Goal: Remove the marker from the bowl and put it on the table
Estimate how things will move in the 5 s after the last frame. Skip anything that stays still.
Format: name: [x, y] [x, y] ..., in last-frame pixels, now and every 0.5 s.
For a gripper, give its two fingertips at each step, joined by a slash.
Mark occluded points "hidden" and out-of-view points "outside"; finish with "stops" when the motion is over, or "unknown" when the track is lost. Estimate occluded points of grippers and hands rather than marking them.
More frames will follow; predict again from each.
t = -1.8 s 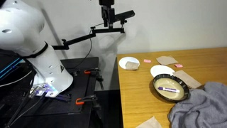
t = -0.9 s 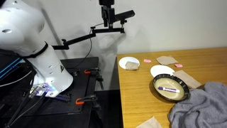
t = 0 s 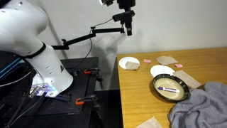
gripper: [130, 35]/[130, 30] [143, 44]/[143, 37] [152, 61]/[152, 52] [161, 75]/[161, 64] [167, 82]/[166, 70] [170, 89]/[168, 78] [170, 91]/[168, 80] [169, 93]/[168, 82] [171, 95]/[169, 84] [173, 94]/[171, 84] [172, 92]/[171, 88]

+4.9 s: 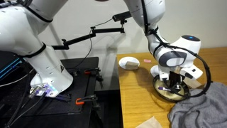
purple and white marker: [169, 90] [170, 84] [171, 78] [168, 77] [161, 79] [160, 81] [155, 86] [152, 88] [148, 89] [146, 94] [145, 99]
gripper: [173, 93]/[171, 88] [171, 90]/[170, 88] [175, 81]/[174, 79] [173, 80]/[172, 78] [163, 84]/[163, 82] [163, 85]/[164, 83] [158, 91]/[160, 89] [150, 93]/[153, 91] [149, 94]/[152, 92] [145, 98]/[148, 97] [145, 103]/[148, 102]

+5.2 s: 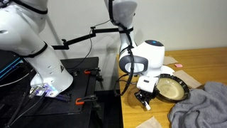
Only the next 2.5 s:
gripper: [144, 105]/[147, 104] [143, 107]/[149, 105] [141, 106]/[154, 102] [146, 97]/[158, 91] [149, 83]/[158, 74] [149, 72]/[155, 64]

